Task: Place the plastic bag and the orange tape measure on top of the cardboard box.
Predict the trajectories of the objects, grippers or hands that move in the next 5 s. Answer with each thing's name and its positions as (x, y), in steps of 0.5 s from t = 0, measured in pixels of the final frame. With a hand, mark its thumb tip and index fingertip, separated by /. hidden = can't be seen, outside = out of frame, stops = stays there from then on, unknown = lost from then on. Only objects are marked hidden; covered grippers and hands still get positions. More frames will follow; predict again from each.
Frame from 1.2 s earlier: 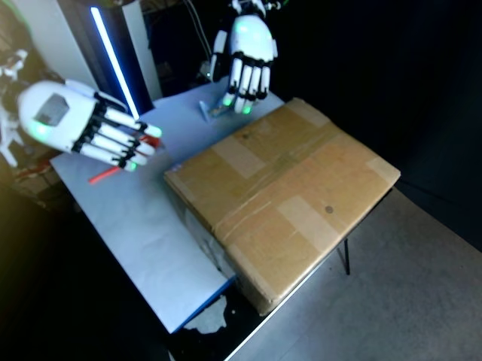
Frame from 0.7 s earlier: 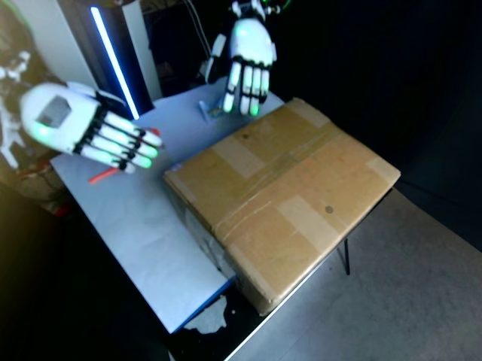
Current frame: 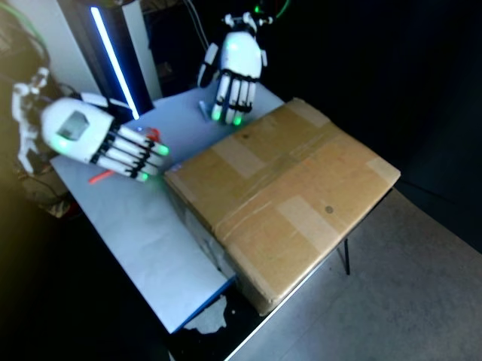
orange tape measure: (142, 148) (140, 147) (143, 155) (142, 153) (143, 127) (145, 103) (160, 104) (178, 122) hidden hidden (252, 178)
small plastic bag: (219, 108) (219, 108) (221, 109) (230, 107) (245, 88) (259, 71) (276, 68) (297, 94) (310, 134) (317, 141) (311, 141)
left robot hand: (130, 108)/(167, 151) (140, 124)/(174, 165) (145, 138)/(175, 156) (148, 140)/(175, 156) (152, 114)/(182, 127) (160, 89)/(193, 102) (183, 86)/(222, 103) (223, 118)/(262, 140) (258, 152)/(292, 178) (273, 154)/(304, 182) (273, 148)/(306, 188)
right robot hand: (200, 86)/(215, 119) (206, 97)/(220, 126) (212, 103)/(218, 125) (221, 100)/(230, 115) (233, 79)/(242, 95) (245, 61)/(254, 77) (262, 57)/(275, 72) (283, 81)/(300, 98) (294, 123)/(313, 143) (294, 135)/(317, 159) (279, 133)/(311, 172)

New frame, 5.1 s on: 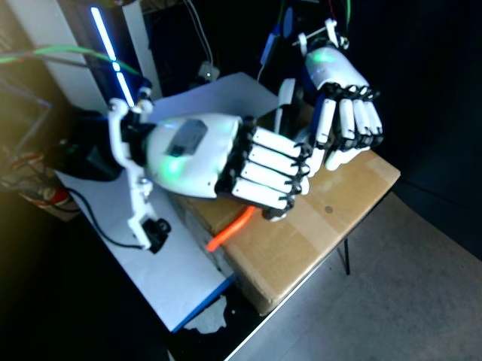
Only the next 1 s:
left robot hand: (273, 147)/(306, 190) (230, 101)/(273, 136) (187, 55)/(241, 82)
right robot hand: (276, 132)/(310, 174) (290, 101)/(344, 110) (303, 70)/(378, 46)

